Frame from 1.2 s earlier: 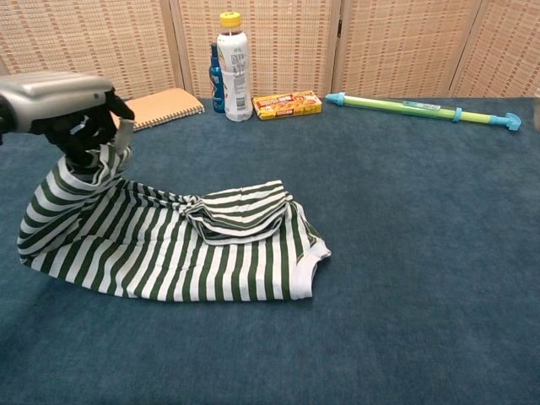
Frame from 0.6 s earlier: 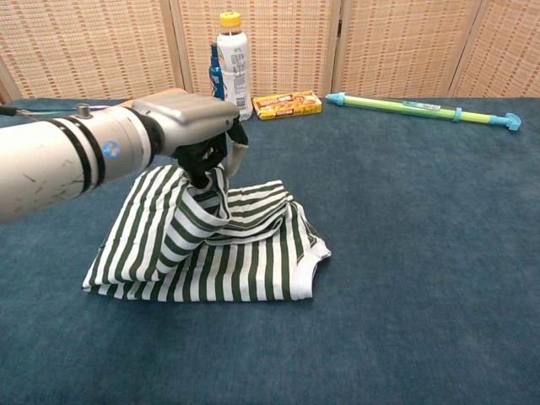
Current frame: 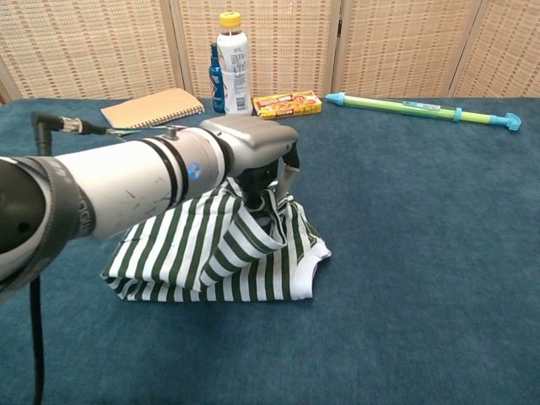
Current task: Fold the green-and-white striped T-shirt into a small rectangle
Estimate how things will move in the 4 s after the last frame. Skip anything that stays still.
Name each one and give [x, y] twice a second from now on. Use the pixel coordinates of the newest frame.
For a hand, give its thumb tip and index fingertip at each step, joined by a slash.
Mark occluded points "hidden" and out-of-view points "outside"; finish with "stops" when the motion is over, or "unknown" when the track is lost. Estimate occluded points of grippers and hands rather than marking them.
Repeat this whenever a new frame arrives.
green-and-white striped T-shirt: [219, 242] [227, 242] [232, 242] stops
five-fingered robot hand: [263, 214]/[278, 198] [289, 221]/[302, 203] [296, 218]/[335, 158] [280, 207]/[327, 127] [288, 251]/[342, 172] [294, 259]/[346, 176] [204, 178]/[235, 90] [69, 155]/[89, 70] outside

